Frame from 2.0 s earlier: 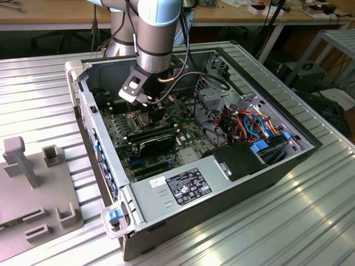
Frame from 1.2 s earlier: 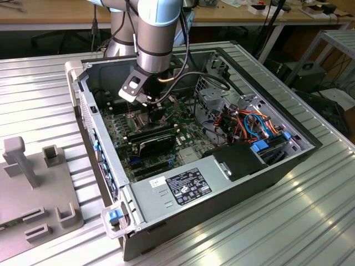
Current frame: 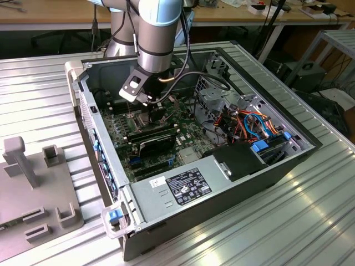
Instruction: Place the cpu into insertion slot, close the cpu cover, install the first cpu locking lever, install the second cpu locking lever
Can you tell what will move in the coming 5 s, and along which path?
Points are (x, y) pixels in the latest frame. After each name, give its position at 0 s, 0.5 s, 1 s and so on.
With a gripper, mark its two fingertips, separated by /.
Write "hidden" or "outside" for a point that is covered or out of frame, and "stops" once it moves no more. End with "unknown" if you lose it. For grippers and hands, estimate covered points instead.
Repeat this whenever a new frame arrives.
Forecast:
gripper: (152, 123)/(146, 112) (152, 123)/(146, 112) (152, 123)/(146, 112) (152, 124)/(146, 111) (152, 123)/(146, 110) (152, 121)/(146, 109) (153, 120)/(146, 107) (151, 117)/(147, 111) (149, 114)/(149, 114) stops

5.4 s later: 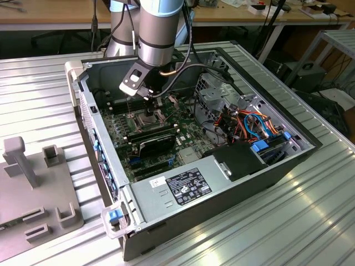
gripper: (149, 114)/(149, 114) (149, 113)/(149, 112) (150, 109)/(150, 109) (151, 106)/(151, 106) (151, 104)/(151, 103) stops

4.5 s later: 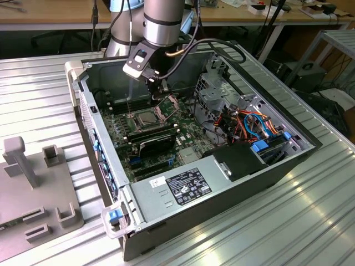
gripper: (153, 103)/(153, 103) (154, 103)/(154, 103) (154, 103)/(154, 103) (154, 103)/(154, 103) (157, 103)/(157, 102) (158, 102)/(158, 102) (161, 100)/(161, 100) (171, 98)/(170, 98) (177, 97)/(177, 97) (181, 96)/(181, 96) (182, 98)/(182, 98)

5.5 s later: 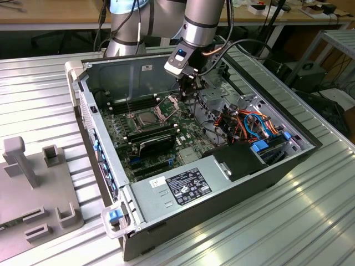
gripper: (183, 99)/(182, 99) (182, 101)/(182, 101) (181, 102)/(180, 102) (178, 102)/(178, 102) (176, 102)/(176, 102) (175, 102)/(175, 101) stops

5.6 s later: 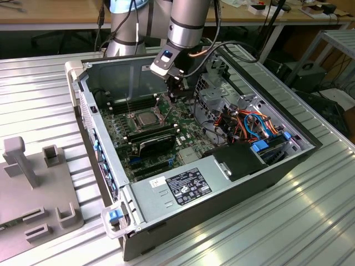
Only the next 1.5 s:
metal CPU socket cover: (163, 106) (162, 106) (158, 108) (150, 115)
gripper: (171, 100)/(171, 100) (169, 101)/(169, 101) (166, 101)/(166, 101) (163, 101)/(163, 101)

